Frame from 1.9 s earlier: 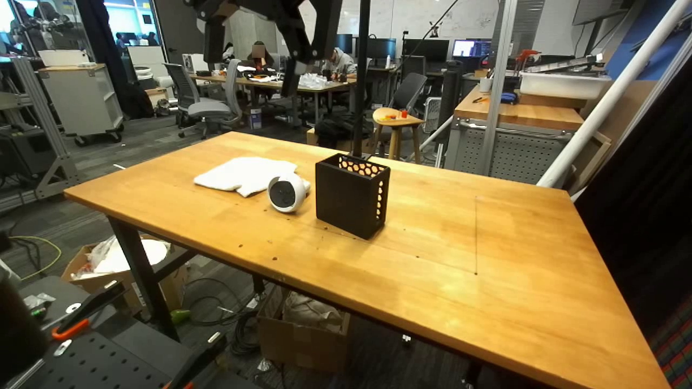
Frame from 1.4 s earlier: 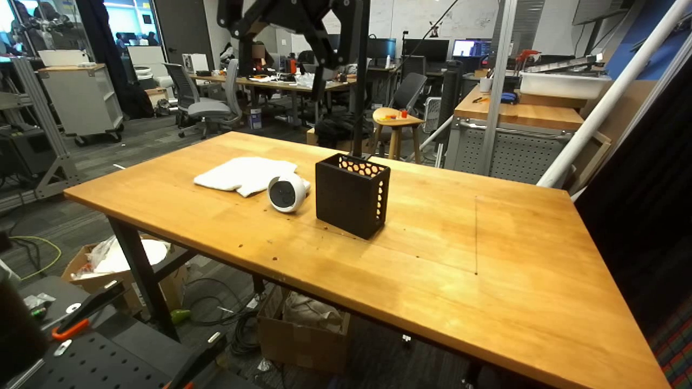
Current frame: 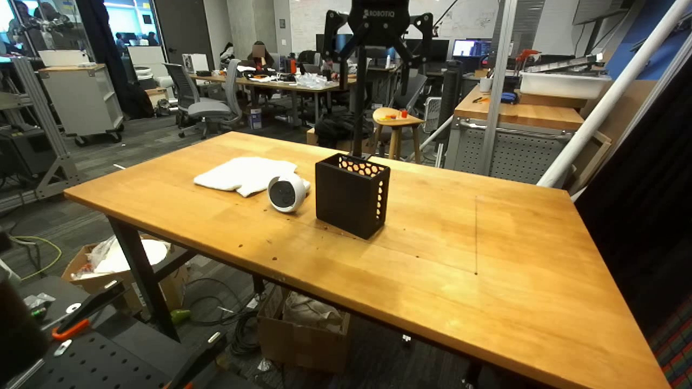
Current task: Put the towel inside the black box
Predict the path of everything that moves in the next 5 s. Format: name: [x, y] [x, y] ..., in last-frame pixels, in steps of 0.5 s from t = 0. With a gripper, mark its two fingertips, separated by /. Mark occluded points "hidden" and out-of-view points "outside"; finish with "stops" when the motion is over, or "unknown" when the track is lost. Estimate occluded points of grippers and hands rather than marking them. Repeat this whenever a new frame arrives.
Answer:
black perforated box: [353, 196] [353, 196] [353, 196] [353, 196] [353, 196] [353, 196] [349, 195] [360, 200] [382, 209] [395, 214] [395, 214]
gripper: [404, 96]/[347, 92] [419, 105]/[366, 102] [424, 136]/[376, 132] [417, 165]/[373, 158] [411, 174]/[368, 165] [396, 183]/[366, 176] [384, 187]/[378, 185] [393, 188]/[388, 187] [423, 192]/[417, 191] [461, 195]/[454, 194] [479, 199]/[461, 195]

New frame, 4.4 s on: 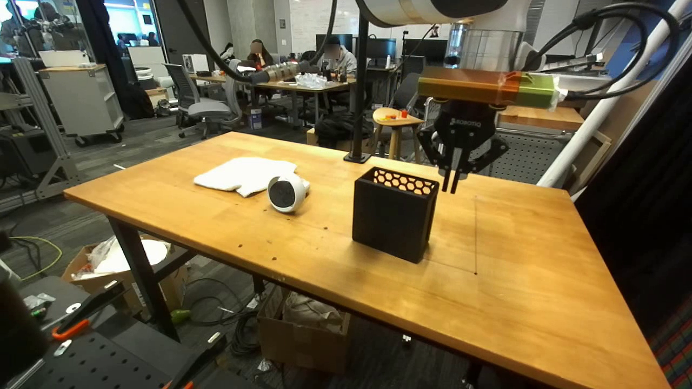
gripper: [454, 194]/[447, 193] [476, 199]/[465, 196] [482, 199]/[458, 194] [488, 200]/[439, 190] [457, 166]/[404, 160] [408, 137]/[363, 138] [368, 135]/[328, 135] [326, 142]/[289, 141] [296, 150]/[263, 149] [273, 145]/[243, 144] [266, 155]/[239, 152]

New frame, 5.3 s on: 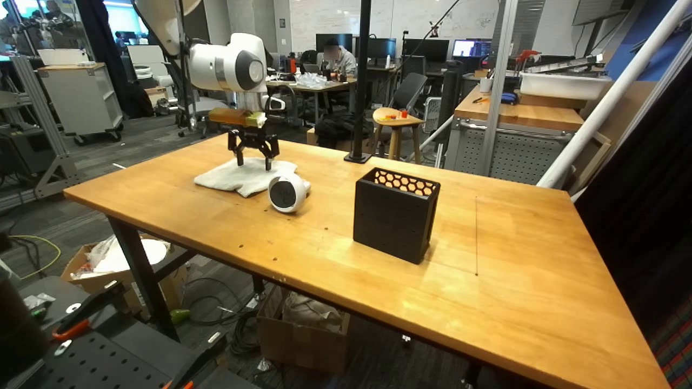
white towel: [245, 175] [246, 175] [247, 174] [250, 170] [257, 159] [273, 152] [301, 150] [341, 155] [376, 159] [384, 168] [388, 182]
gripper: [268, 170]/[242, 166] [268, 182]/[249, 178] [261, 179]/[256, 178] [261, 173]/[260, 173] [261, 158]/[261, 158] [278, 149]/[277, 149] [306, 148]/[305, 148] [350, 151]/[349, 151] [383, 154]/[382, 154] [394, 156]/[393, 156] [395, 173]/[394, 173]

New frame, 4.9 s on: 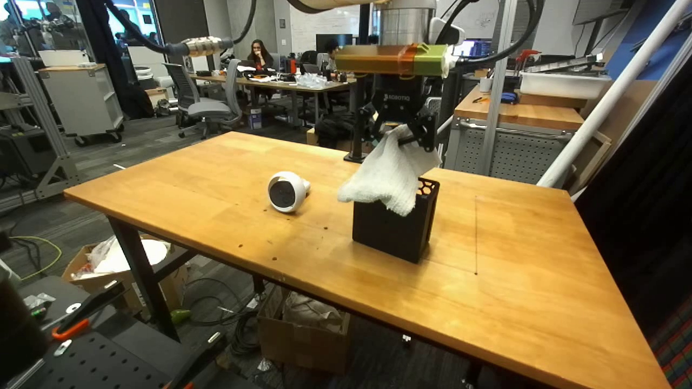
black perforated box: [395, 214] [395, 214] [395, 213] [400, 213] [405, 214] stops
white towel: [389, 174] [386, 202] [385, 201] [390, 200] [396, 199] stops
gripper: [395, 165]/[394, 165] [397, 196]/[395, 195] [391, 199]/[390, 199] [390, 203]/[388, 203] [399, 205]/[390, 201] [421, 197]/[387, 182] [428, 179]/[383, 164] [432, 155]/[398, 148] [420, 149]/[414, 148] [413, 156]/[412, 156] [410, 176]/[409, 176]

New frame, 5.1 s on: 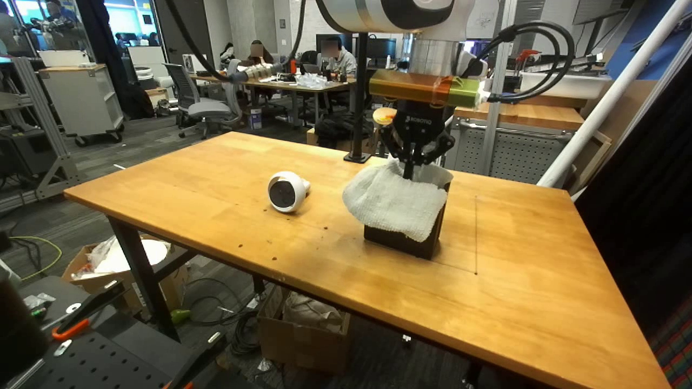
white towel: [398, 198] [400, 193] [408, 187] [411, 186] [411, 187] [410, 188] [410, 188] [410, 188] [410, 187] [410, 185] [411, 182]
gripper: [409, 184]/[408, 184] [411, 204]/[410, 204] [412, 207]/[412, 207] [414, 205]/[413, 205] [417, 184]/[416, 184] [414, 176]/[413, 175] [399, 190]/[398, 190] [385, 197]/[384, 197] [382, 202]/[381, 201] [398, 185]/[397, 185] [404, 177]/[403, 177]

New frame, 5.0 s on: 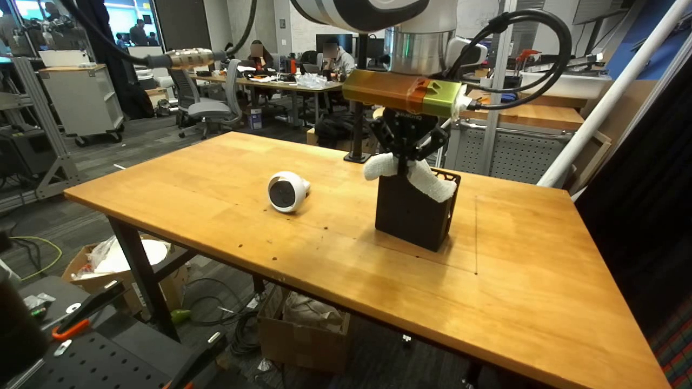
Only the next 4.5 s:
white towel: [411, 182] [412, 176] [417, 173] [420, 181] [418, 192] stops
gripper: [404, 177]/[403, 177] [408, 166]/[407, 166] [417, 160]/[416, 160] [426, 176]/[425, 175] [423, 200]/[422, 199] [411, 209]/[410, 209] [413, 207]/[413, 207] [428, 176]/[427, 176] [405, 157]/[404, 157] [383, 157]/[382, 157]

